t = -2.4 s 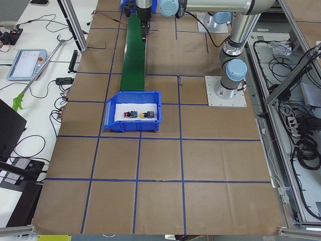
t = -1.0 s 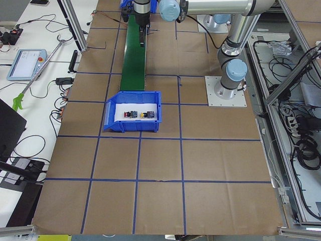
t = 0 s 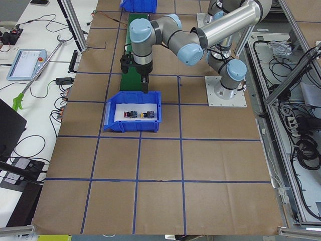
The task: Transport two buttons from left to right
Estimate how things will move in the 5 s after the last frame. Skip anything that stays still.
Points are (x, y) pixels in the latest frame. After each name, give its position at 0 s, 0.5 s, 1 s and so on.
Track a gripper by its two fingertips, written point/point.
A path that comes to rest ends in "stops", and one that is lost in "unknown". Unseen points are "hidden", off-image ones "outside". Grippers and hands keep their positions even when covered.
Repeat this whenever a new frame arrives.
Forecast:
yellow push button: (147, 115) (147, 115) (147, 115) (147, 115) (147, 115) (147, 115) (147, 115) (147, 115) (146, 113) (142, 107) (137, 93)
robot's left gripper: (146, 93)/(146, 79) (151, 103)/(150, 89) (152, 108)/(153, 94) (151, 112)/(152, 99) (149, 116)/(151, 103) (149, 119)/(150, 107) (150, 121)/(151, 108) (149, 120)/(150, 111) (147, 117)/(147, 112) (144, 111)/(145, 105) (142, 102)/(142, 96)

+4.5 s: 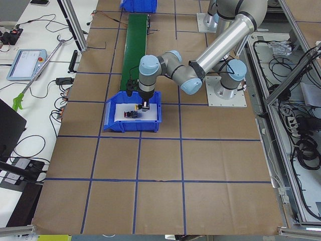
yellow push button: (142, 107) (137, 93) (132, 80) (128, 69) (128, 70) (130, 70) (131, 69) (131, 67) (131, 65) (131, 63) hidden
robot's left gripper: (144, 110)/(145, 105) (142, 102)/(142, 96) (133, 84)/(134, 78) (131, 72)/(132, 67) (131, 74)/(132, 69) (132, 75)/(133, 70) (130, 73)/(132, 63) (129, 61)/(132, 50) (126, 65)/(128, 54) (127, 87)/(129, 75) (132, 103)/(134, 89)

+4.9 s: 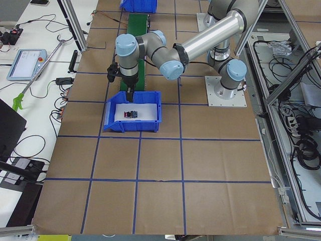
yellow push button: hidden hidden (132, 55) (132, 53) (132, 50) (133, 48) (133, 46) (133, 44) (133, 43) hidden hidden
red push button: (130, 114) (130, 114) (130, 114) (130, 114) (130, 114) (130, 114) (129, 113) (128, 109) (130, 98) (130, 85) (129, 80)
robot's left gripper: (132, 102)/(134, 88) (132, 108)/(134, 95) (131, 115)/(132, 103) (129, 117)/(131, 105) (128, 120)/(130, 108) (129, 120)/(131, 109) (129, 118)/(130, 113) (127, 113)/(128, 107) (130, 102)/(131, 96) (129, 90)/(130, 84) (129, 73)/(130, 68)
robot's right gripper: outside outside outside outside outside outside outside outside outside outside (152, 8)/(152, 1)

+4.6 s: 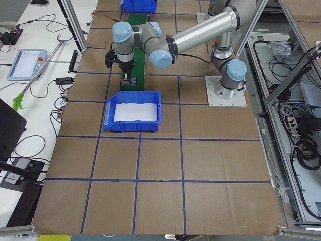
red push button: (129, 81) (129, 79) (129, 76) (129, 74) (129, 74) (129, 72) (130, 70) (130, 67) (130, 65) (130, 63) (131, 60)
robot's left gripper: (129, 84)/(130, 78) (129, 73)/(130, 68) (128, 76)/(129, 71) (128, 77)/(129, 72) (128, 77)/(128, 69) (130, 64)/(131, 53) (141, 51)/(142, 41) (149, 48)/(149, 37) stops
robot's right gripper: (155, 2)/outside (150, 11)/(151, 4) (145, 18)/(145, 12) (143, 18)/(143, 12) (142, 17)/(143, 12) (141, 19)/(142, 14) (135, 23)/(136, 17) (135, 26)/(136, 20) (136, 29)/(137, 23) (138, 26)/(138, 23) (136, 11)/(136, 7)

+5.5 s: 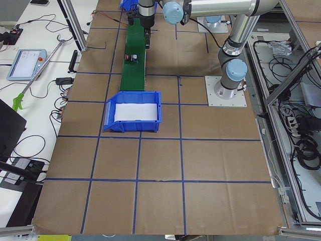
red push button: (131, 58) (131, 56) (132, 54) (132, 51) (132, 49) (132, 47) (132, 45) (132, 42) (133, 40) (133, 39) (133, 37)
robot's right gripper: outside outside outside (149, 1)/outside (150, 3)/(150, 1) (147, 2)/outside outside outside outside outside (142, 4)/outside

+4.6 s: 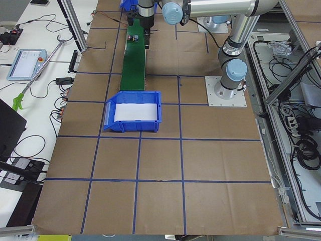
red push button: (133, 38) (133, 36) (133, 34) (133, 32) (133, 30) (133, 28) (133, 26) (133, 24) hidden hidden hidden
robot's right gripper: outside (142, 6)/outside (140, 11)/(142, 6) (136, 21)/(138, 15) (136, 26)/(138, 20) (136, 29)/(138, 24) (134, 30)/(136, 25) (137, 25)/(138, 22) (138, 2)/outside outside outside

